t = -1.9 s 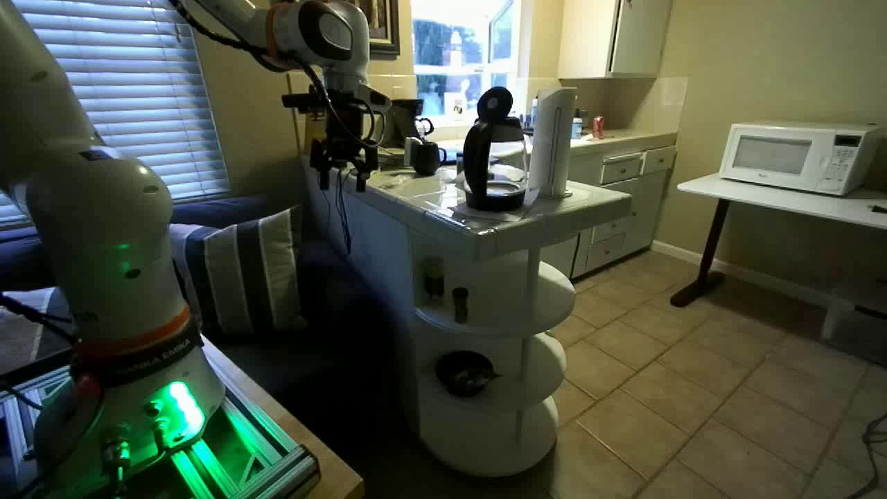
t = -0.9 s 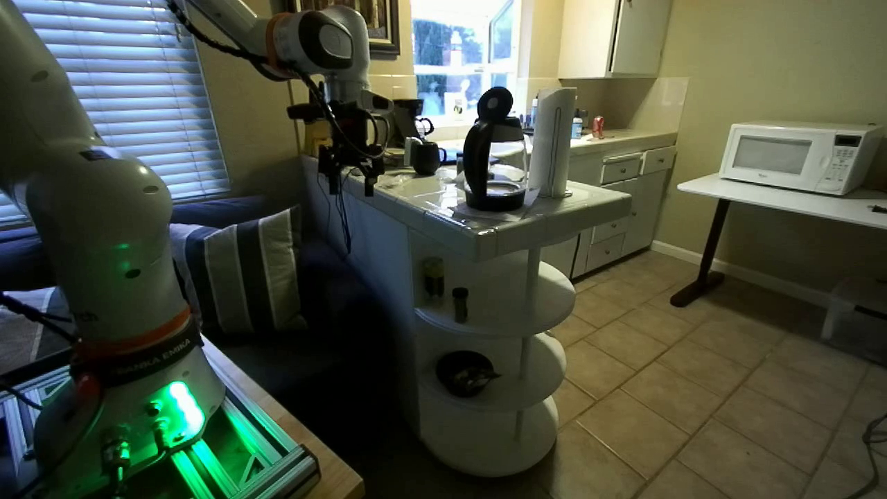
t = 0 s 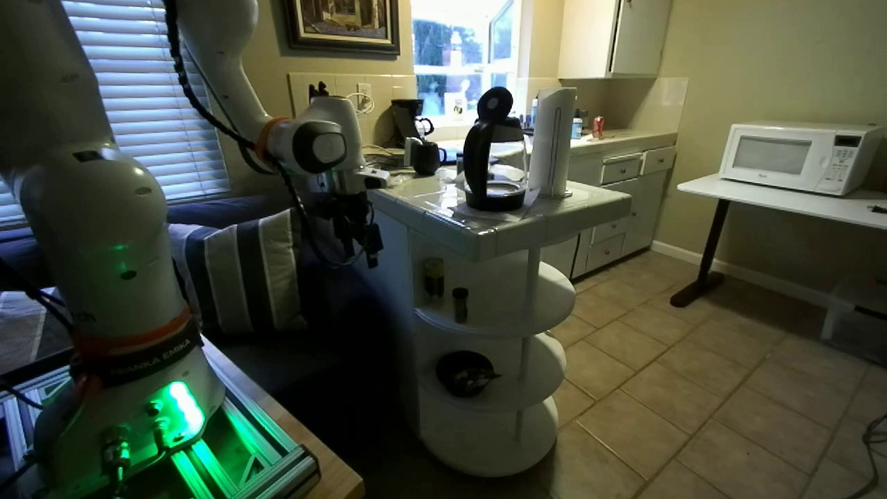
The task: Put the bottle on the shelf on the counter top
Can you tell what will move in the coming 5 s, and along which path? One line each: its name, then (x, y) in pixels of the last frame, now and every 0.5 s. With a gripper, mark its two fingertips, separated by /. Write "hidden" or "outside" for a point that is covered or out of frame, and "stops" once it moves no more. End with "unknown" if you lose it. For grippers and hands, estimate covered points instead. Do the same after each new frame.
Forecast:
gripper: (373, 265)/(351, 256) (384, 300)/(364, 287) (403, 323)/(384, 310) (399, 335)/(379, 322) (406, 330)/(385, 317) (425, 330)/(403, 317) (440, 336)/(418, 323) (448, 328)/(425, 318) (456, 322)/(432, 313) (463, 314)/(440, 306) (469, 308)/(445, 301)

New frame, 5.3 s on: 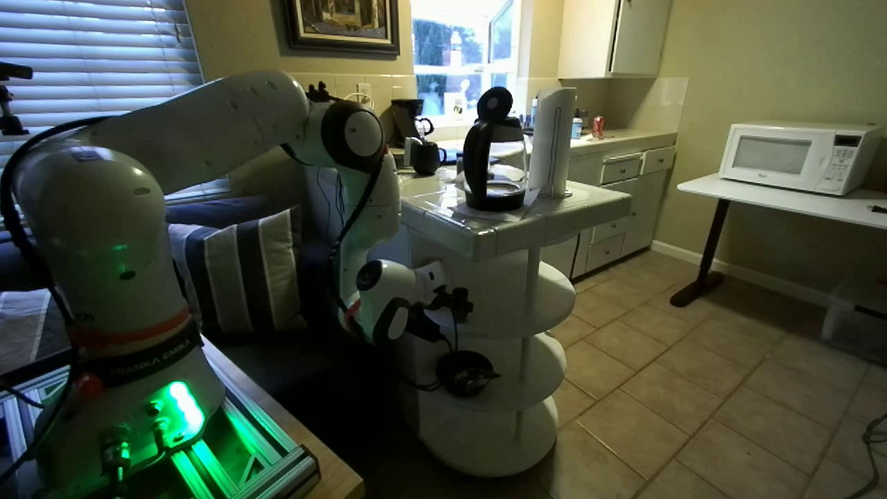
small dark-capped spice bottle: (460, 305) (460, 305) (453, 306) (442, 308) (419, 304) (395, 290) hidden hidden hidden hidden hidden
gripper: (470, 306)/(447, 300) (467, 307)/(455, 303) (466, 308)/(453, 304) (452, 311)/(440, 305) (425, 313)/(413, 308) (403, 296)/(391, 291) (380, 266)/(366, 262) (350, 239)/(333, 236) (325, 207)/(308, 204) (304, 180)/(285, 179) (305, 180)/(286, 178)

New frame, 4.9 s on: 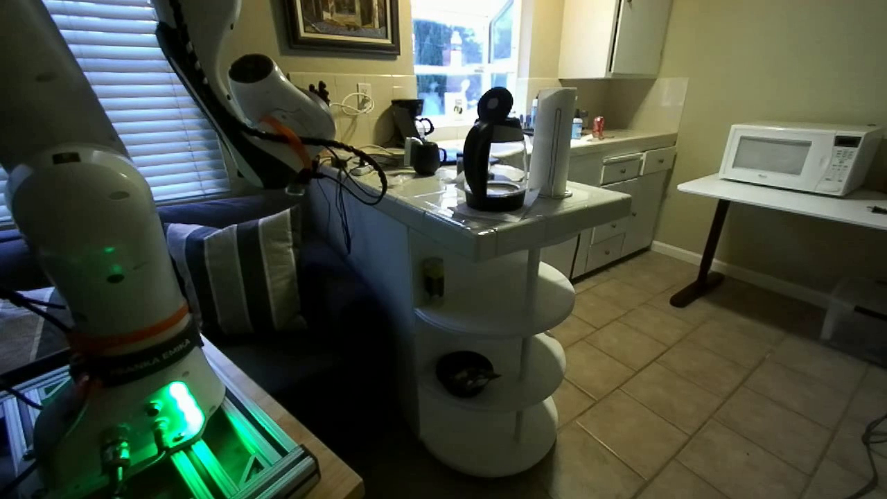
gripper: (304, 180)/(285, 178) (340, 169)/(323, 169) (370, 155)/(355, 155) (375, 165)/(362, 166) (383, 168)/(370, 170) (386, 168)/(373, 170) (388, 164)/(363, 168) (397, 161)/(372, 164) (375, 168)/(349, 167) (362, 168)/(336, 166) (362, 158)/(337, 156)

